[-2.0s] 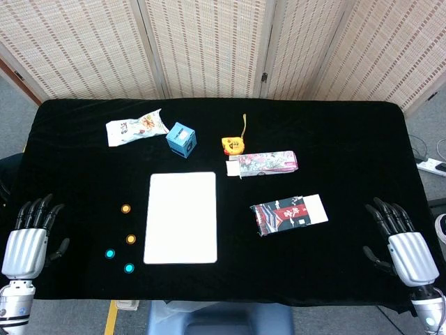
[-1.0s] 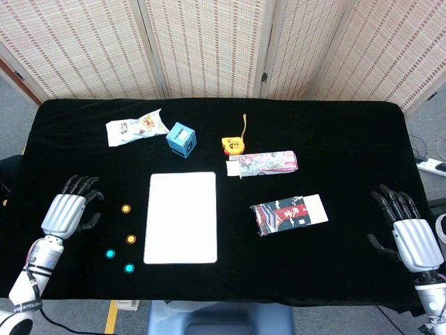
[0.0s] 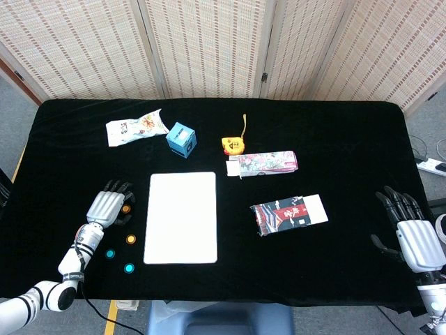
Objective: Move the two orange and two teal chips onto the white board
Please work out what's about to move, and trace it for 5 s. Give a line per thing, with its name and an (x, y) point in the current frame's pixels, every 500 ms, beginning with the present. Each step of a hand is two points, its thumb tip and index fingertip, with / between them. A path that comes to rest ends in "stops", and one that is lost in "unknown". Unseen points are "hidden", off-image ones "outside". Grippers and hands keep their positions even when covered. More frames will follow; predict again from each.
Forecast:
orange chip: (125, 209) (125, 209) (126, 209) (143, 206) (158, 207) (162, 208) stops
orange chip: (131, 239) (131, 239) (131, 239) (131, 239) (131, 239) (131, 239) (131, 239) (131, 239) (131, 239) (131, 239) (142, 224)
left robot hand: (130, 216)/(133, 201) (127, 214)/(130, 203) (127, 214)/(129, 203) (143, 212)/(146, 201) (158, 215)/(167, 196) (150, 221)/(159, 204) (133, 239)/(140, 225) (130, 245)/(137, 231) (130, 245)/(136, 233) (130, 245)/(135, 234) (144, 230)/(148, 219)

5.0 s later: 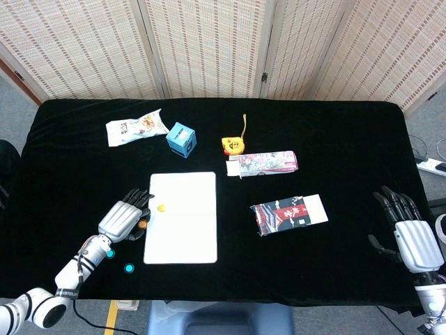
orange chip: (142, 224) (171, 213) (174, 209) stops
teal chip: (110, 253) hidden hidden hidden hidden (110, 253) (110, 253) (110, 253) (110, 253) (110, 254) (123, 241)
left robot hand: (144, 230)/(148, 219) (172, 219)/(178, 209) (174, 216)/(179, 205) (176, 215)/(183, 203) (156, 218)/(164, 203) (126, 232)/(132, 217) (114, 249)/(120, 234) (109, 259)/(115, 245) (110, 260)/(115, 247) (110, 260)/(114, 248) (123, 247)/(127, 236)
right robot hand: (369, 235)/(374, 193) (376, 237)/(382, 194) (377, 237)/(383, 195) (378, 237)/(384, 195) (375, 236)/(382, 194) (372, 236)/(377, 193) (370, 236)/(375, 193) (367, 235)/(371, 193) stops

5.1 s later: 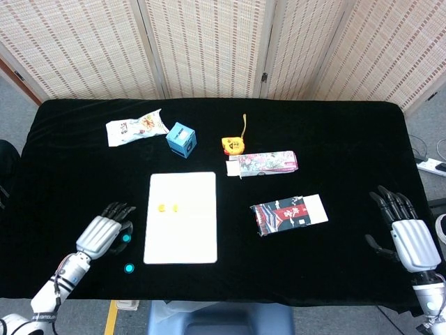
teal chip: (126, 238) (153, 231) (163, 232) stops
teal chip: (129, 268) (129, 268) (129, 268) (129, 268) (129, 268) (129, 268) (129, 268) (129, 268) (129, 268) (131, 262) (147, 244)
left robot hand: (126, 244)/(130, 233) (152, 237)/(158, 226) (161, 238)/(168, 227) (156, 239)/(164, 226) (136, 246)/(144, 234) (122, 260)/(131, 249) (125, 273)/(134, 262) (125, 273)/(134, 262) (126, 274)/(132, 263) (128, 267)/(134, 257) (144, 249)/(151, 239)

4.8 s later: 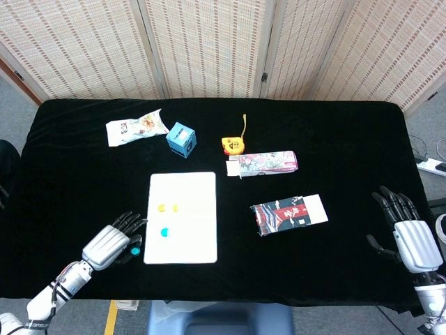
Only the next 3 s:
teal chip: (135, 251) (166, 234) (180, 233) stops
left robot hand: (132, 256)/(138, 246) (162, 239)/(169, 229) (177, 238)/(184, 228) (177, 238)/(184, 228) (177, 237)/(190, 220) (146, 221)/(157, 191) (94, 217)/(94, 182)
right robot hand: (368, 235)/(373, 193) (369, 234)/(375, 192) (371, 234)/(377, 191) (372, 234)/(378, 192) (373, 234)/(379, 192) (377, 234)/(384, 191) (386, 235)/(396, 192)

